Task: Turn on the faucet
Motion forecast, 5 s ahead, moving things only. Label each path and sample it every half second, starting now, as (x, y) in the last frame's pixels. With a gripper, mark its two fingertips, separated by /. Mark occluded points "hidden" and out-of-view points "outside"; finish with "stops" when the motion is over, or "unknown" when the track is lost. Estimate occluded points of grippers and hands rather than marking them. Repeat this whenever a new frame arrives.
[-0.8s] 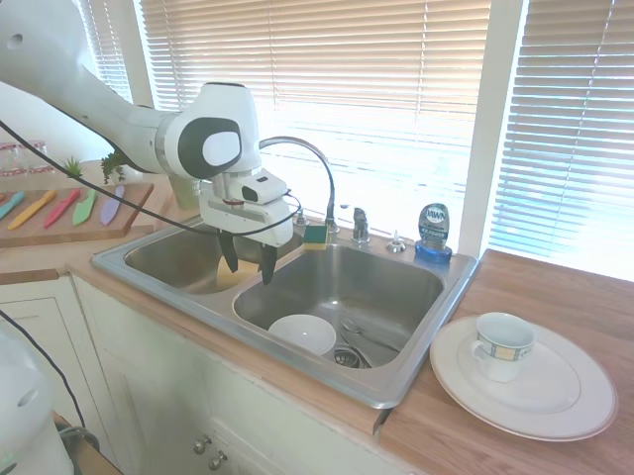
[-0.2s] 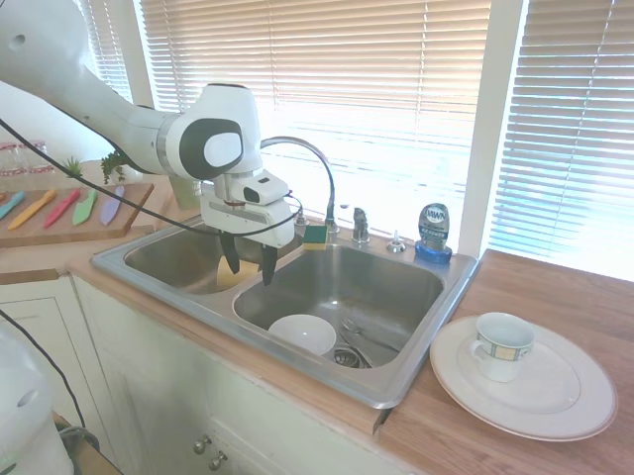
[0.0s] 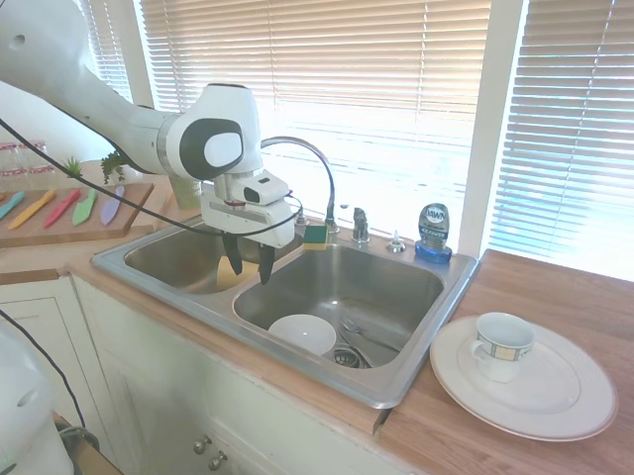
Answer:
gripper: (271, 285)/(241, 273) (266, 284)/(245, 275) (263, 282)/(252, 278) (293, 254)/(293, 254) (328, 232)/(328, 232) (340, 235)/(340, 235) (352, 218)/(352, 218) (354, 204)/(354, 204) (352, 196)/(352, 196) (339, 220)/(339, 220) (320, 246)/(320, 246)

